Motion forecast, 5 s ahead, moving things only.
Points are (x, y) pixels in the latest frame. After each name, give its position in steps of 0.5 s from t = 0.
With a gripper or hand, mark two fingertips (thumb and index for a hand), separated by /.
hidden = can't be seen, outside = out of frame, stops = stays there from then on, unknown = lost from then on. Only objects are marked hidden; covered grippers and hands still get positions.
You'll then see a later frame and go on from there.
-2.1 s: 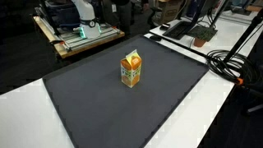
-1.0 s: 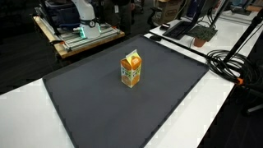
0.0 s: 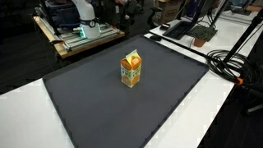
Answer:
human hand: (121, 2)/(123, 4) outside outside (116, 2)/(115, 5) (115, 2)/(114, 4) (115, 0)/(113, 2) outside (118, 1)/(116, 3) (116, 3)/(115, 5) (115, 3)/(114, 5) (113, 3)/(112, 6)
gripper: (123, 23)/(121, 22) (126, 24)/(122, 23) (131, 34)/(123, 32) (138, 46)/(128, 44) (139, 52)/(129, 49) (141, 60)/(129, 56) (141, 66)/(129, 62) (143, 66)/(131, 61) (142, 71)/(130, 64) (142, 73)/(130, 66) (142, 74)/(129, 67)

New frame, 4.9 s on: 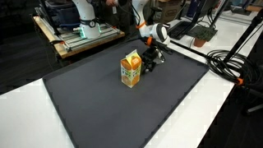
orange juice carton: (131, 70) (131, 70) (131, 70) (130, 69) (130, 66) (131, 63) (131, 61) stops
gripper: (142, 73)/(130, 66) (140, 75)/(128, 68) (139, 76)/(128, 69) (138, 76)/(128, 70) (137, 76)/(128, 70) (138, 72)/(128, 65) (139, 68)/(129, 62) stops

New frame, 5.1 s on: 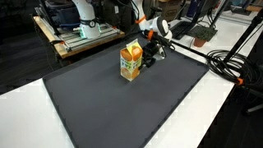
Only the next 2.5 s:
orange juice carton: (131, 61) (131, 64) (131, 66) (131, 69) stops
gripper: (139, 69)/(128, 62) (138, 70)/(128, 64) (138, 75)/(128, 69) (140, 75)/(128, 67) (142, 65)/(129, 58) (140, 49)/(128, 43)

